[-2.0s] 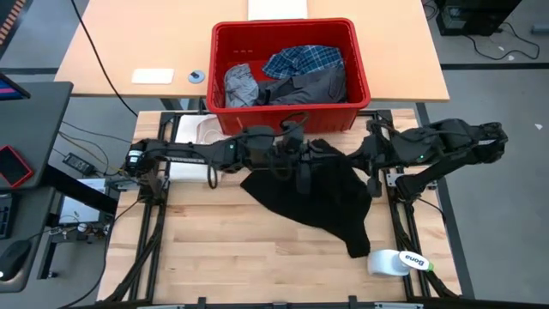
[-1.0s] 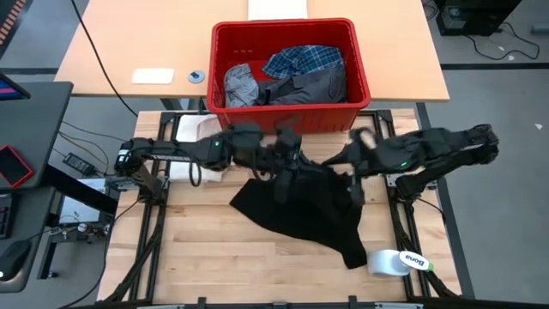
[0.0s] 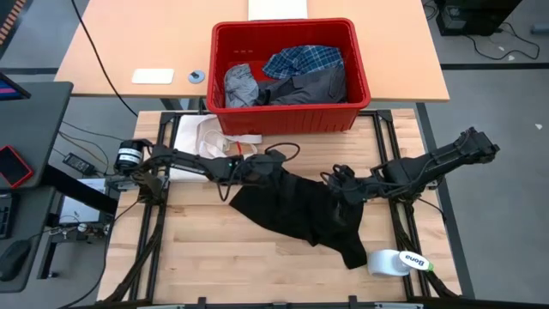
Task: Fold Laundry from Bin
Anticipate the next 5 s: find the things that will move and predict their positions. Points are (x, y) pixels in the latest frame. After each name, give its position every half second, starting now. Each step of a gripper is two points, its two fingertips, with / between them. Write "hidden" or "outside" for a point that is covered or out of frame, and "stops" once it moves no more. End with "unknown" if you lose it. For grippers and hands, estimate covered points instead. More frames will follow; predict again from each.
robot's left gripper: (303, 180)/(304, 180) (305, 173)/(310, 180) (288, 153)/(294, 163) (263, 189)/(267, 200) (233, 205)/(238, 216) (234, 211)/(238, 224) (254, 196)/(257, 204) (255, 204)/(258, 211) (264, 211)/(264, 211) (271, 211)/(271, 211) (286, 206)/(286, 207)
robot's right gripper: (321, 203)/(323, 194) (321, 205)/(323, 196) (320, 203)/(322, 193) (313, 209)/(315, 199) stops

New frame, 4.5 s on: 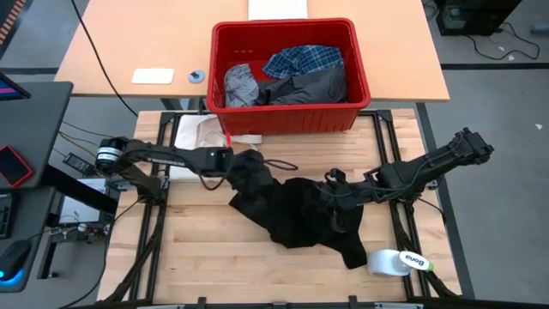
black garment: (300, 211) (301, 212) (302, 214) (304, 216) (306, 219) (308, 222) (299, 222) (282, 220) (265, 218) (269, 217) (272, 222)
robot's left gripper: (271, 211)/(271, 211) (286, 206)/(286, 207) (289, 205)/(289, 205) (286, 186)/(286, 186) (214, 131)/(214, 131) (154, 157)/(153, 158) (126, 234)/(125, 235) (60, 226)/(59, 228) (214, 114)/(215, 114) (232, 126)/(233, 126) (261, 134)/(261, 135)
robot's right gripper: (315, 210)/(316, 200) (314, 208)/(315, 197) (304, 211)/(303, 196) (299, 204)/(299, 203) (374, 171)/(374, 170) (475, 188)/(474, 187) (522, 273)/(519, 272) (464, 222)/(462, 221) (343, 165)/(343, 164) (335, 158)/(335, 157) (329, 153)/(330, 151)

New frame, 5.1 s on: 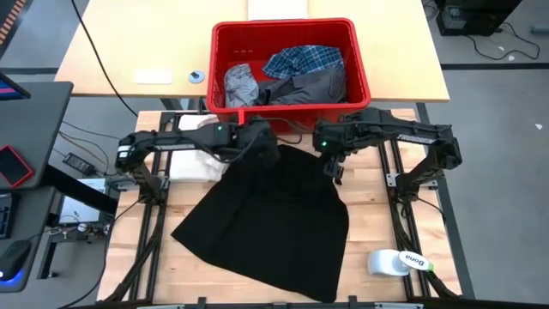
black garment: (272, 223) (273, 223) (274, 222) (275, 222) (288, 217) (289, 217) (289, 217) (289, 216) (289, 208) stops
robot's left gripper: (262, 135)/(263, 136) (253, 137)/(265, 151) (238, 212)/(245, 227) (229, 231)/(237, 243) (228, 233)/(235, 243) (190, 225)/(199, 232) (186, 229)/(194, 235) (191, 230)/(191, 230) (198, 200)/(198, 200) (209, 180)/(209, 180) (240, 198)/(240, 199)
robot's right gripper: (330, 152)/(332, 147) (325, 163)/(331, 149) (304, 196)/(307, 183) (325, 186)/(329, 174) (337, 170)/(345, 159) (314, 205)/(317, 192) (314, 217)/(316, 203) (314, 221)/(316, 207) (337, 236)/(337, 225) (307, 244)/(307, 233) (300, 235)/(299, 222)

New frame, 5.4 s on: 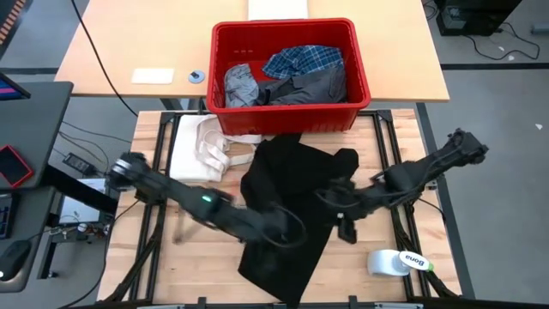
robot's left gripper: (295, 255)/(295, 256) (298, 300)/(298, 301) (240, 277)/(240, 278) (195, 262)/(196, 262) (200, 257)/(200, 258) (201, 258)/(201, 259) (200, 256)/(200, 257) (200, 256)/(200, 257) (200, 256)/(200, 257) (200, 256)/(200, 257) (233, 257)/(233, 258)
robot's right gripper: (328, 223)/(329, 210) (339, 239)/(340, 226) (308, 268)/(308, 255) outside/(300, 303) outside/(300, 302) outside/(296, 296) outside/(295, 296) outside/(296, 300) outside/(301, 302) outside (302, 287)/(302, 286)

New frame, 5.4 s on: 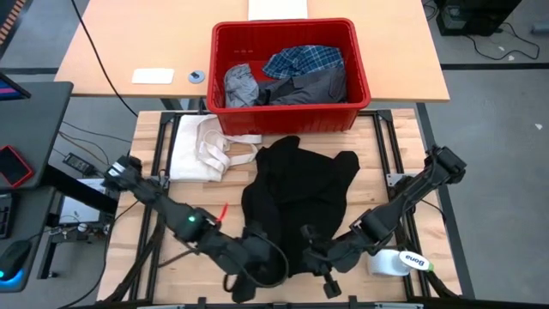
black garment: (293, 209) (294, 210) (295, 213) (295, 213) (295, 213) (295, 213) (295, 213) (295, 213) (289, 216) (280, 223) (278, 223)
robot's left gripper: (275, 272)/(275, 273) (284, 275)/(284, 275) (291, 275)/(291, 276) (289, 279)/(289, 282) (292, 268)/(292, 282) (291, 267)/(291, 281) (290, 268)/(290, 278) (290, 273)/(290, 273) (263, 292)/(263, 293) (200, 277)/(200, 278) (208, 265)/(208, 266)
robot's right gripper: (294, 271)/(294, 271) (295, 279)/(295, 278) (295, 277)/(295, 277) (293, 274)/(293, 273) (293, 273)/(293, 273) (290, 270)/(290, 269) (290, 270)/(290, 270) (290, 272)/(289, 269) (305, 250)/(304, 239) (302, 222)/(304, 213) (284, 189)/(285, 178)

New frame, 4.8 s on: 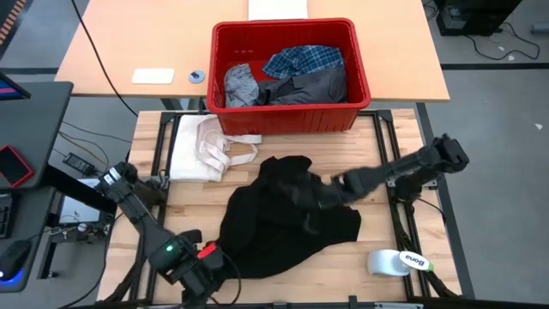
black garment: (278, 223) (278, 223) (278, 223) (278, 222) (280, 218) (290, 217) (297, 223) (304, 231) (308, 235) (303, 223) (299, 222)
robot's left gripper: (201, 270)/(201, 271) (215, 259)/(215, 260) (215, 255)/(215, 256) (215, 255)/(215, 256) (204, 248)/(205, 249) (202, 247)/(202, 248) (207, 241)/(207, 242) (206, 241)/(207, 242) (206, 242)/(206, 243) (212, 233)/(213, 235) (213, 234)/(214, 235)
robot's right gripper: (293, 209)/(294, 199) (278, 172)/(279, 159) (266, 170)/(265, 158) (270, 172)/(269, 168) (282, 160)/(282, 159) (334, 175)/(333, 174) (353, 221)/(353, 220) (366, 241)/(366, 240) (371, 235)/(371, 234) (354, 129)/(354, 129) (353, 209)/(353, 208)

